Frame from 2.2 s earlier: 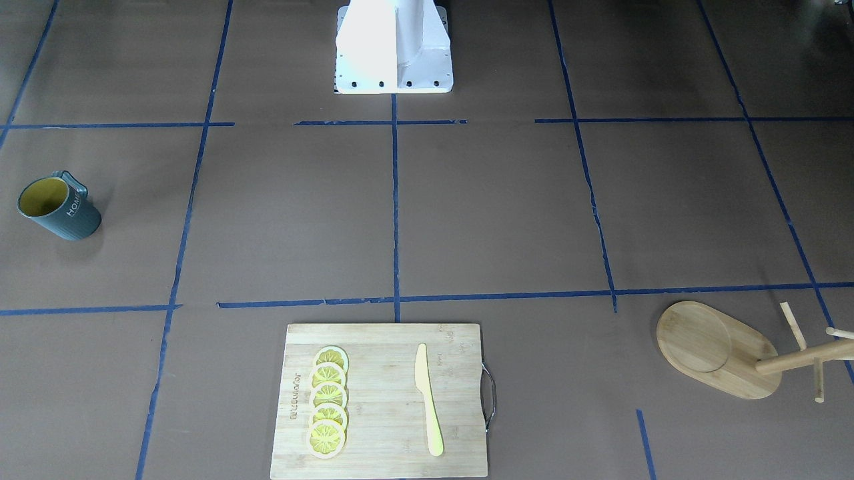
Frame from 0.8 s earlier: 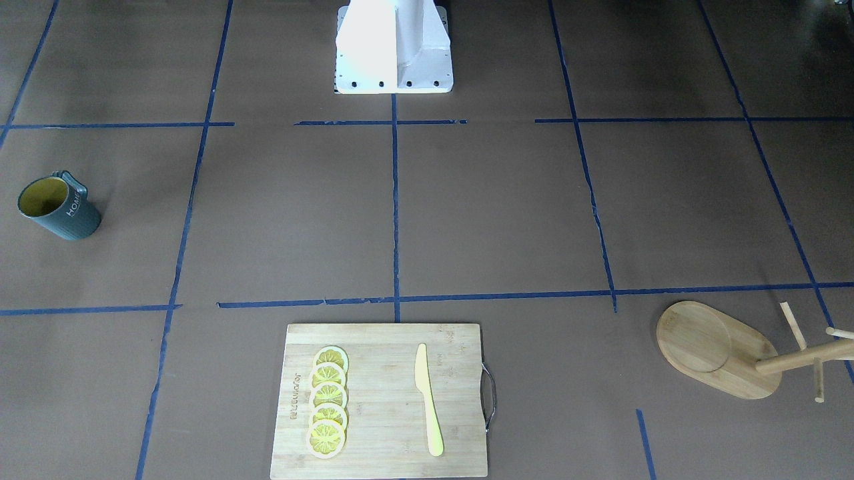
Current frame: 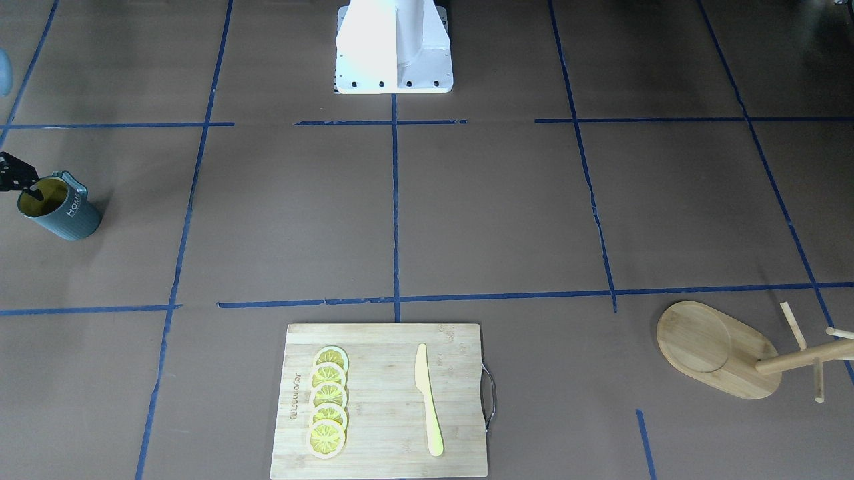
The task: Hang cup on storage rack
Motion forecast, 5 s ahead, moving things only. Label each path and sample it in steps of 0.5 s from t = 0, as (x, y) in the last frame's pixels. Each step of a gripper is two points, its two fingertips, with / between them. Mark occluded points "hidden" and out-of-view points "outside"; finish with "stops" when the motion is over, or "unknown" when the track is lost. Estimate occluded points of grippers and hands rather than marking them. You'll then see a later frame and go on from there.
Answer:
blue mug with yellow interior: (60, 207) (60, 207) (76, 207) (122, 209) (169, 211) (268, 204) (336, 199) (378, 197) (398, 196) stops
robot's right gripper: (42, 197)/outside (63, 202)/(17, 226) (57, 219)/(42, 228) (49, 223)/(47, 224) (106, 224)/(104, 224) (253, 210)/(251, 211) (352, 204)/(350, 204) (381, 197)/(379, 197) (389, 194)/(375, 192) (404, 189)/(358, 186) (352, 196)/(296, 197)

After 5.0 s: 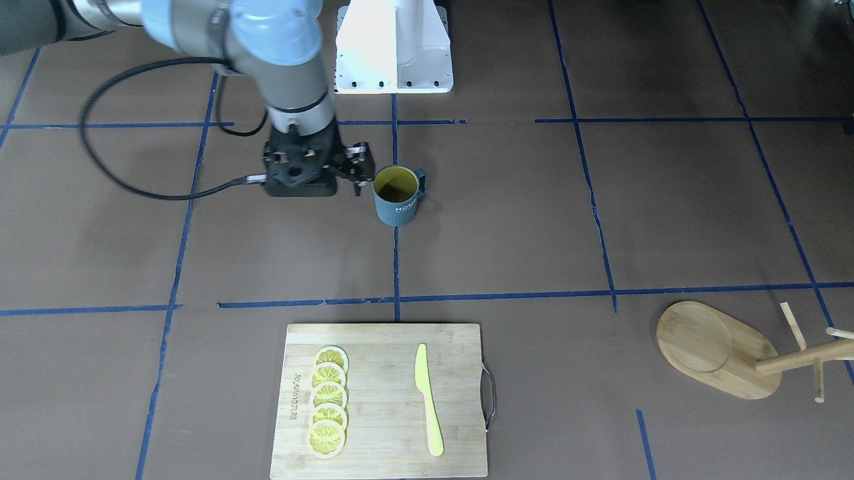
robot's left gripper: outside/(846, 129) outside/(847, 132) outside/(848, 134) outside outside/(834, 170) (731, 218)/(688, 183) (585, 219)/(552, 182) (476, 203)/(452, 169) (437, 195)/(416, 163) (425, 196)/(403, 166) (427, 202)/(408, 178)
robot's right gripper: (353, 196)/(297, 196) (195, 235)/(130, 246) outside outside outside stops

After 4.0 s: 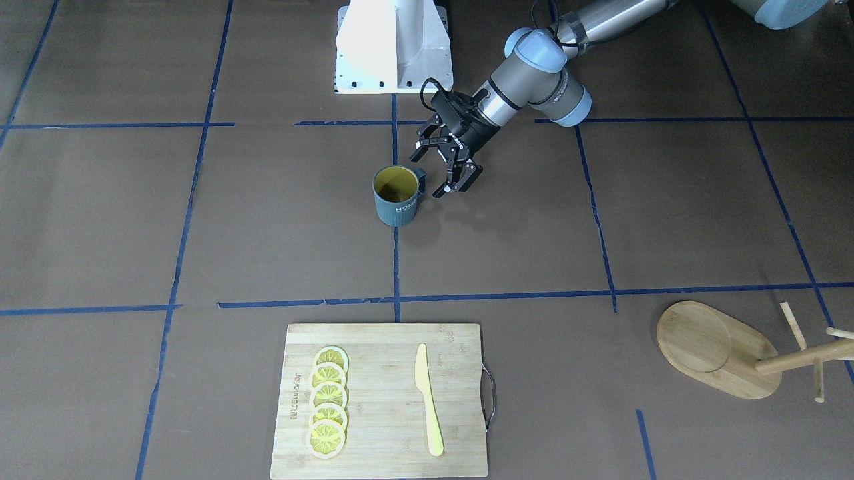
blue mug with yellow interior: (398, 196) (397, 195) (397, 194) (396, 193) (402, 193) (426, 205) (499, 245) (585, 278) (679, 306) (764, 329) (777, 312)
robot's left gripper: (436, 195)/(415, 162) (425, 196)/(403, 166) (427, 202)/(408, 179) (419, 196)/(414, 189) (413, 188)/(406, 181) (421, 192)/(412, 184) (475, 217)/(470, 214) (543, 240)/(545, 242) (647, 277)/(658, 282) (733, 295)/(748, 302) (752, 278)/(767, 285)

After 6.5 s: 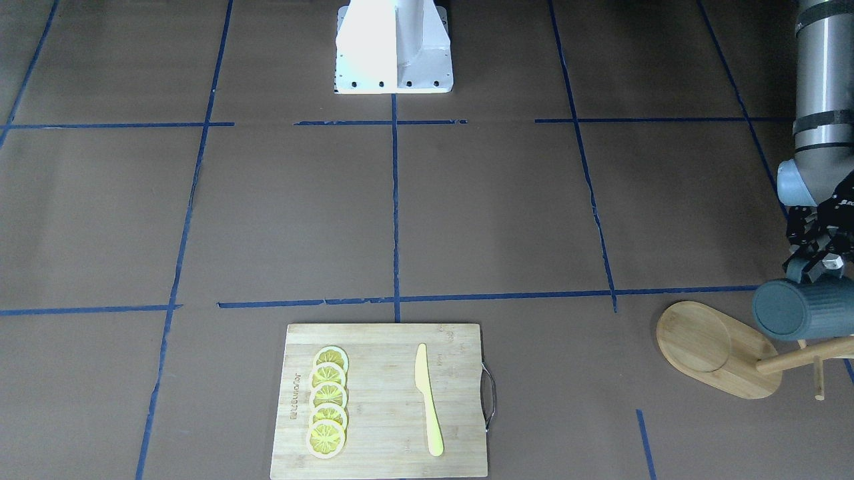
blue mug with yellow interior: (806, 307) (816, 314) (823, 322) (821, 331) (820, 340) stops
robot's left gripper: (784, 272)/(799, 277) (796, 278)/(812, 282) (805, 286)/(820, 291) (806, 290)/(823, 296) (790, 277)/(852, 295) (779, 247)/(835, 258) (793, 210)/(812, 202) (824, 209)/(818, 190) (843, 222)/(818, 201) outside/(844, 228) outside

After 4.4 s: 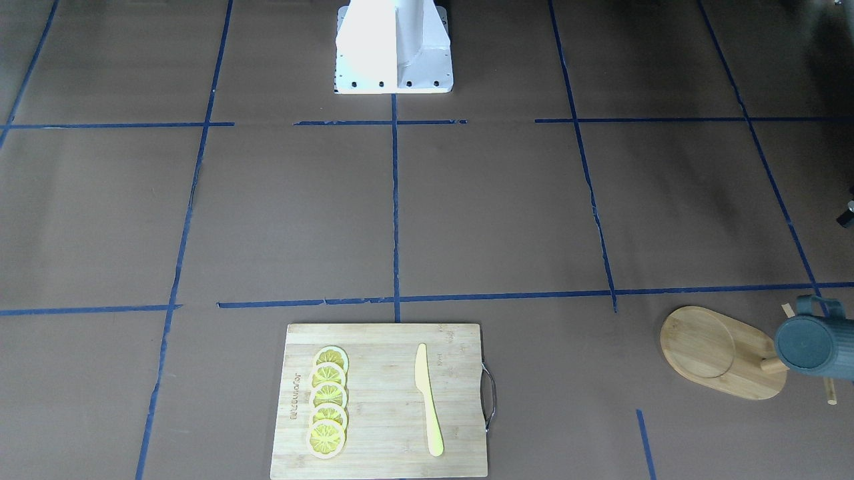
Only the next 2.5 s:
robot's left gripper: outside/(840, 225) outside outside outside outside outside

